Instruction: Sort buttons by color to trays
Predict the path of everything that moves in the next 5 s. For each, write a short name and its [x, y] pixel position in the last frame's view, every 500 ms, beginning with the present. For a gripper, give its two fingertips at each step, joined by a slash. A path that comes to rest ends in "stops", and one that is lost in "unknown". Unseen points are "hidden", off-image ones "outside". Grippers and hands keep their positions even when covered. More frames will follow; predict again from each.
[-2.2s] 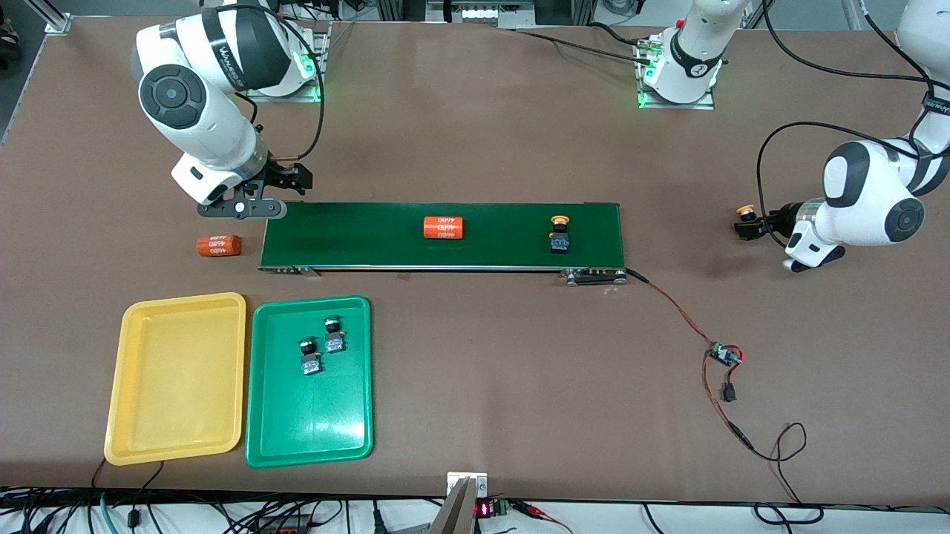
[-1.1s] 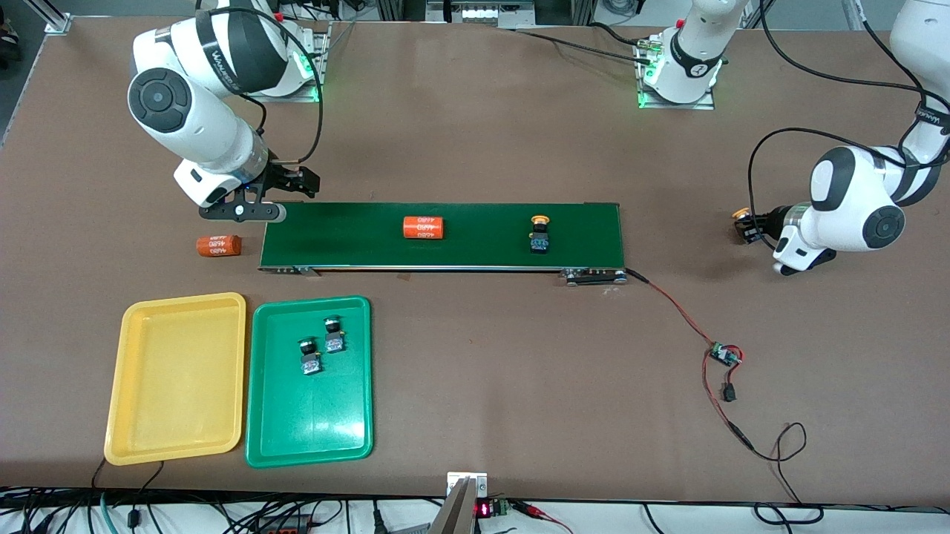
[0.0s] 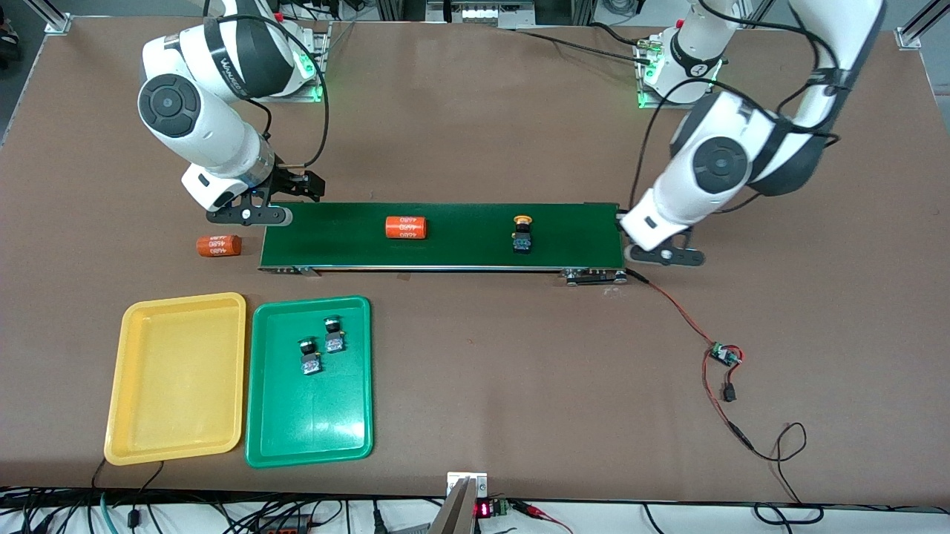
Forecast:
yellow-capped push button: [522, 234] [513, 234] [505, 234] [496, 234] [486, 234] [477, 234] [469, 234] [460, 234] [452, 234] [444, 234] [436, 234]
yellow-capped push button: hidden hidden hidden hidden [588, 240] [580, 240] [572, 240] [564, 240] [556, 240] [548, 240] [540, 240]
orange cylinder: [405, 227] [397, 227] [389, 227] [379, 227] [370, 227] [362, 227] hidden hidden hidden [324, 227] [319, 227]
robot's left gripper: [628, 232]/[647, 233] [596, 226]/[614, 230] [587, 224]/[604, 226] [590, 230]/[607, 231] [587, 253]/[627, 255] [672, 290]/[719, 283] [732, 283]/[783, 276] [821, 255]/[871, 249] [808, 237]/[859, 234] [833, 228]/[887, 225] [838, 216]/[894, 212]
robot's right gripper: [270, 197]/[315, 198] [270, 197]/[315, 198] [270, 197]/[315, 198] [270, 197]/[315, 198] [269, 198]/[314, 198] [269, 198]/[314, 198] [275, 199]/[320, 201] [321, 215]/[365, 216] [359, 222]/[400, 222] [366, 221]/[407, 223] [379, 219]/[419, 224]

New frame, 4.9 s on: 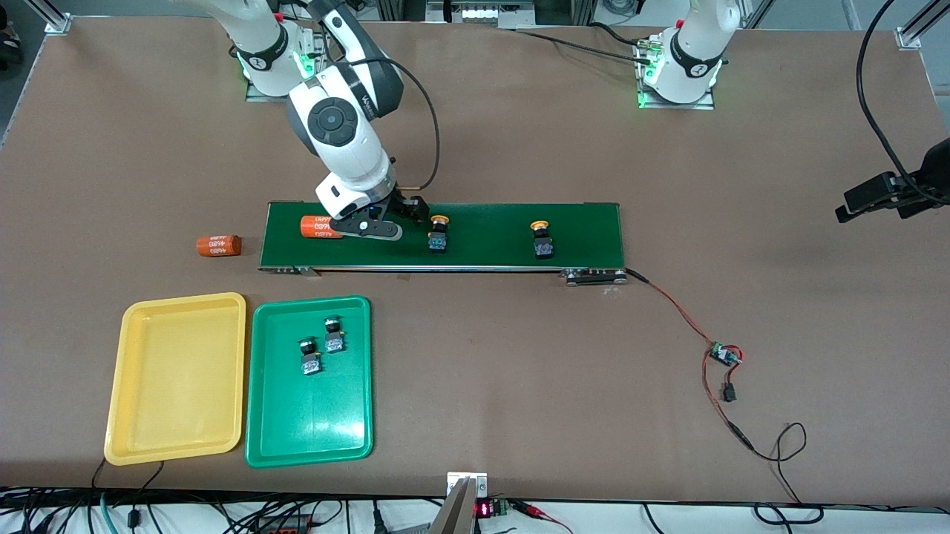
yellow-capped push button: [438, 234] [429, 234] [422, 234] hidden hidden hidden hidden hidden hidden [188, 355] [190, 356]
yellow-capped push button: [542, 240] [533, 240] [525, 240] [516, 240] [507, 240] [498, 239] [490, 239] [481, 239] [472, 239] [463, 239] [454, 239]
orange cylinder: [321, 227] [313, 227] [304, 227] [296, 226] [287, 225] [278, 225] [269, 227] [257, 232] [249, 221] [252, 199] [261, 186]
robot's right gripper: [375, 220]/[415, 224] [381, 221]/[421, 226] [387, 225]/[426, 230] [390, 227]/[428, 232] [400, 231]/[425, 233] [403, 239]/[417, 239] [348, 242]/[364, 242] [242, 271]/[260, 271] [193, 302]/[210, 302] [179, 340]/[195, 339] [172, 348]/[203, 346]

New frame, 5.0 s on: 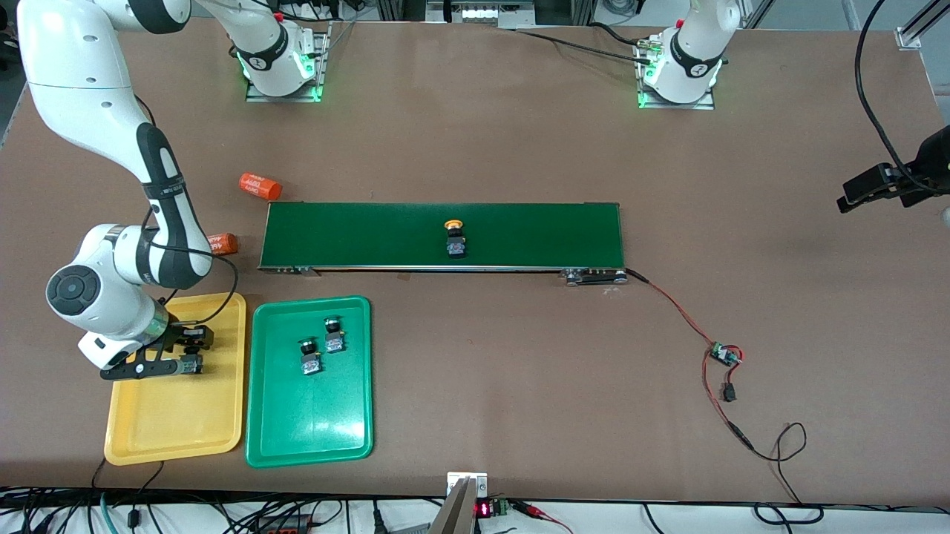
yellow-capped push button: [454, 239] [447, 239] [438, 239] [429, 239] [420, 239] [413, 238] hidden hidden [266, 310] [242, 332] [219, 343]
orange cylinder: [261, 185] [266, 176] [270, 171] stops
robot's right gripper: [171, 348]/[204, 346] [174, 326]/[216, 324] [237, 269]/[278, 269] [301, 245]/[344, 245] [365, 235]/[406, 235] [372, 235]/[412, 236] [388, 237]/[422, 238] [377, 253]/[394, 254] [292, 298]/[310, 299] [237, 333]/[254, 335] [214, 341]/[232, 341]

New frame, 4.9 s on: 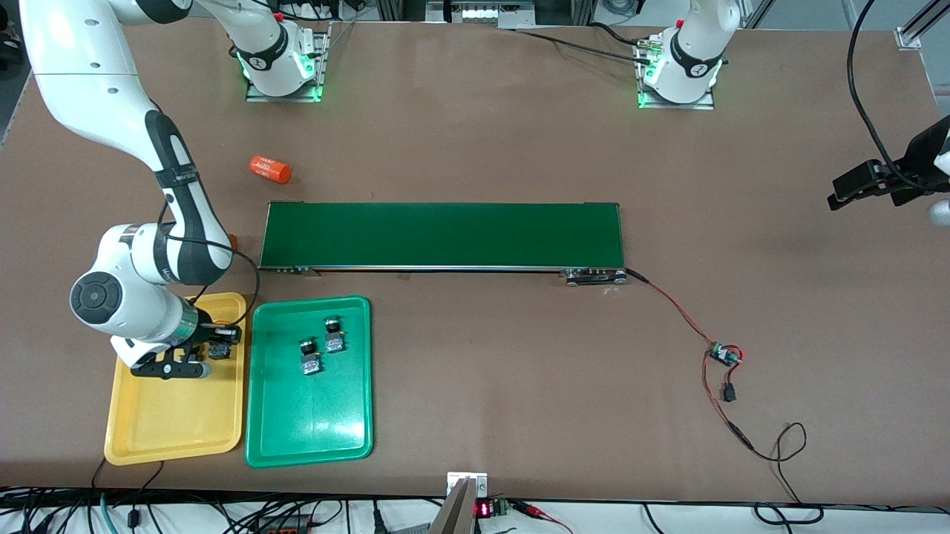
robot's right gripper: [215, 340]/[233, 341] [211, 342]/[228, 343] [201, 344]/[224, 344] [180, 351]/[222, 351] [121, 319]/[172, 315] [49, 199]/[111, 192] [55, 148]/[115, 142] [59, 144]/[118, 138] [59, 146]/[118, 140] stops

